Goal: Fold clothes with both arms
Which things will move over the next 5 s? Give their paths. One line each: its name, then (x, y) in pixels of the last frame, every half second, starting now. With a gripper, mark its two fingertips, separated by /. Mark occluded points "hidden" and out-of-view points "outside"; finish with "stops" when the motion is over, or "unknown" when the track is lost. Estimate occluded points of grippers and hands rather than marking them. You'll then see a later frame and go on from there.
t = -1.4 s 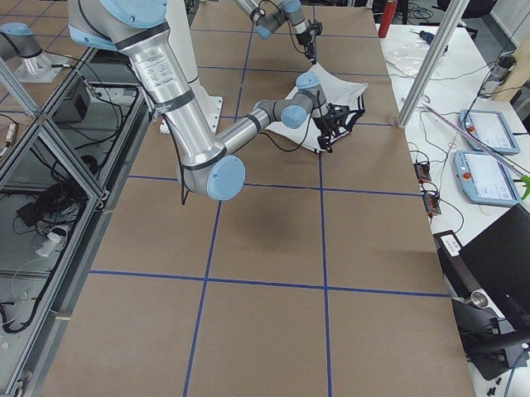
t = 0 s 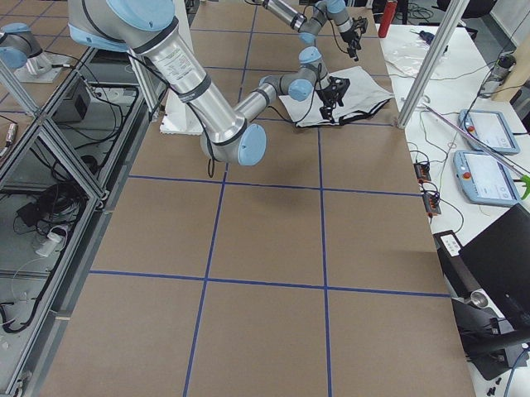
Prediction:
gray shirt with black trim: (335, 98) (335, 98) (335, 98) (335, 98) (334, 97) (329, 101) (318, 110) (308, 119) (305, 122) stops
robot's left gripper: (360, 50)/(357, 61) (359, 50)/(356, 60) (358, 50)/(356, 60) (358, 50)/(356, 60) (358, 50)/(356, 60) (358, 49)/(355, 59) (356, 48)/(354, 58) (354, 49)/(351, 59) (340, 55)/(335, 62) (299, 67)/(296, 69) (268, 82)/(269, 84)
robot's right gripper: (344, 106)/(336, 120) (347, 107)/(340, 122) (346, 114)/(340, 128) (344, 119)/(340, 127) (342, 121)/(341, 123) (326, 118)/(326, 119) (301, 130)/(301, 131) (290, 141)/(289, 145) (288, 127)/(284, 141) (283, 118)/(277, 136) (282, 117)/(276, 135)

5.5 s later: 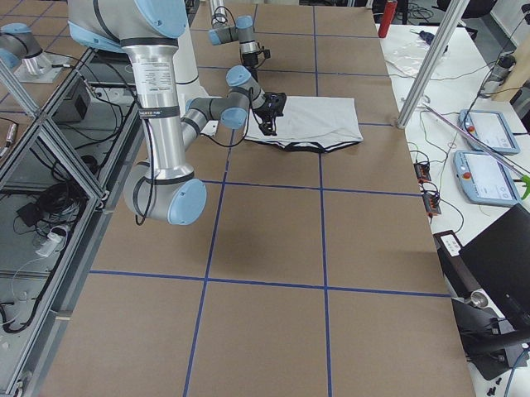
robot's right gripper: (282, 117)/(276, 135) (282, 117)/(276, 135) (282, 117)/(276, 135) (282, 118)/(276, 136) (281, 118)/(274, 135) (271, 116)/(261, 128) (260, 121)/(250, 133) (258, 125)/(247, 136) stops

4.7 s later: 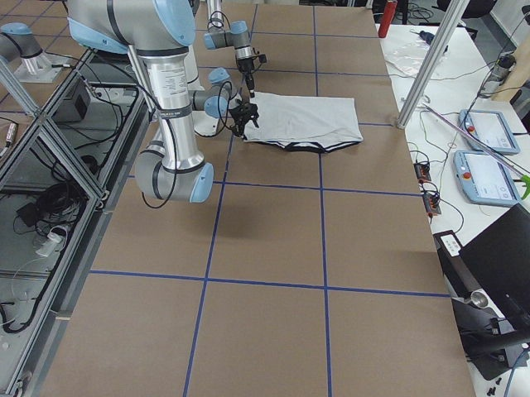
gray shirt with black trim: (305, 122) (305, 122) (306, 121) (300, 120) (287, 118) (289, 119) (294, 121) (296, 121) (298, 122) stops
robot's left gripper: (254, 98)/(254, 98) (254, 98)/(254, 98) (253, 98)/(253, 98) (245, 77)/(245, 77) (241, 66)/(241, 66) (268, 74)/(268, 74) (292, 80)/(292, 80) (306, 85)/(306, 85) (309, 82)/(310, 86) (307, 78)/(308, 84) (307, 77)/(307, 83)
robot's right gripper: (258, 127)/(247, 138) (259, 127)/(250, 135) (257, 128)/(256, 130) (253, 109)/(252, 111) (246, 96)/(244, 98) (271, 99)/(270, 101) (299, 111)/(297, 113) (311, 119)/(310, 121) (314, 117)/(311, 121) (309, 106)/(301, 118) (309, 118)/(300, 131)

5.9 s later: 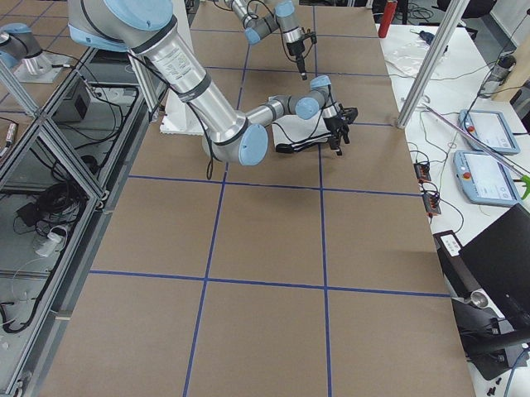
robot's left gripper: (305, 75)/(306, 80) (299, 67)/(298, 72) (294, 32)/(290, 39) outside outside outside outside outside stops
robot's right gripper: (347, 145)/(340, 155) (340, 136)/(338, 149) (333, 148)/(338, 164) (320, 199)/(327, 223) (275, 246)/(275, 275) (259, 252)/(258, 281) (258, 252)/(257, 282) (258, 252)/(257, 281) (259, 252)/(258, 281) (260, 251)/(259, 280) (261, 248)/(261, 277)

